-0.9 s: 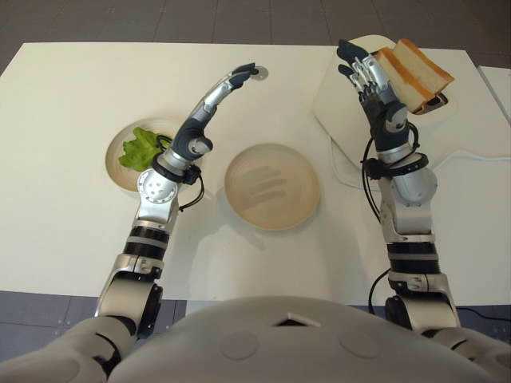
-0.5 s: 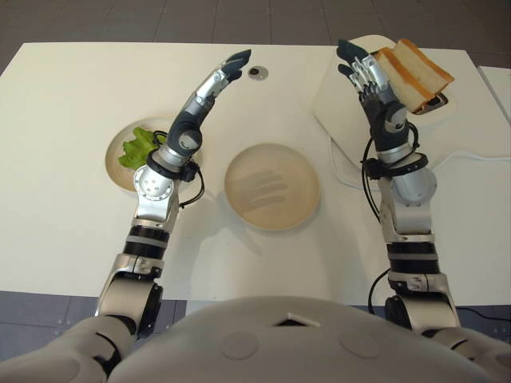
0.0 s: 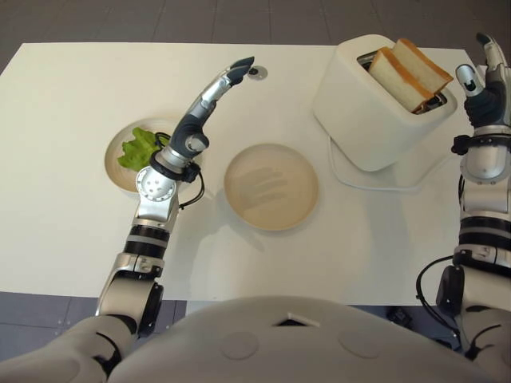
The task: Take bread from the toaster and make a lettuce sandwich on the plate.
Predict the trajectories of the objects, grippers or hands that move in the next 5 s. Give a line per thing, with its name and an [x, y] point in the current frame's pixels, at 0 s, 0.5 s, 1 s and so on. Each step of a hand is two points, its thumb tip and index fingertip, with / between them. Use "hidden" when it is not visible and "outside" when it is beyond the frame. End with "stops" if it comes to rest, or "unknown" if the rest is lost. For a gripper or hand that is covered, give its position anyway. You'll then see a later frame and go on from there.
bread slice: [417, 73] [420, 69] [362, 113] [305, 156] [270, 182] [266, 183] stops
bread slice: [398, 81] [398, 81] [398, 81] [398, 81] [398, 81] [398, 81] [398, 81] [398, 81] [398, 81] [399, 81] [386, 80]
green lettuce leaf: [145, 149] [145, 149] [152, 150] [159, 150] [164, 152] [198, 146] [248, 161] [261, 169] [261, 174] stops
hand on the left: [204, 144]/[254, 58] [204, 144]/[254, 59] [188, 150]/[220, 90] [172, 156]/[185, 121] [157, 158]/[166, 140] [201, 153]/[212, 132] [256, 164]/[266, 149] [281, 194]/[292, 155] [282, 203]/[310, 144] [278, 203]/[316, 137] [257, 184]/[292, 115]
hand on the right: [461, 69]/[479, 34] [434, 77]/[448, 63] [376, 110]/[386, 97] [318, 143]/[324, 131] [283, 163]/[287, 151] [326, 137]/[305, 105] [348, 121]/[318, 79] [357, 116]/[325, 72] [383, 97]/[388, 39] [402, 86]/[429, 37] [394, 85]/[409, 65]

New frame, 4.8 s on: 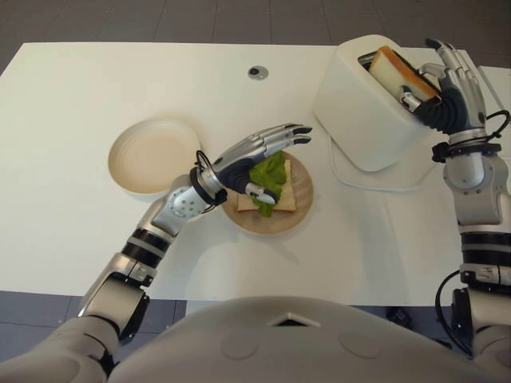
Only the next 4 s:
bread slice: [266, 186] [266, 186] [264, 188] [262, 191] [259, 195] [260, 187] [263, 171] [267, 155] [269, 145]
bread slice: [400, 80] [364, 82] [333, 102] [304, 134] [276, 167] [267, 170] [271, 154] [275, 139] [280, 128]
green lettuce leaf: [261, 176] [261, 176] [259, 180] [256, 185] [253, 191] [253, 183] [255, 165] [257, 148] [262, 138]
tan round plate: [267, 191] [267, 191] [265, 192] [262, 195] [259, 198] [260, 188] [262, 171] [265, 154] [270, 144]
hand on the left: [275, 201]/[311, 140] [228, 158]/[265, 79] [216, 157]/[251, 79] [227, 183]/[258, 121] [238, 210]/[265, 162] [239, 217]/[261, 182] [234, 210]/[249, 187] [228, 203]/[237, 191] [169, 132]/[204, 25]
hand on the right: [402, 89]/[420, 70] [381, 80]/[393, 58] [365, 84]/[369, 60] [352, 98]/[349, 70] [340, 111]/[328, 80] [325, 136]/[312, 109] [309, 170]/[298, 149] [292, 203]/[283, 190] [355, 117]/[335, 61]

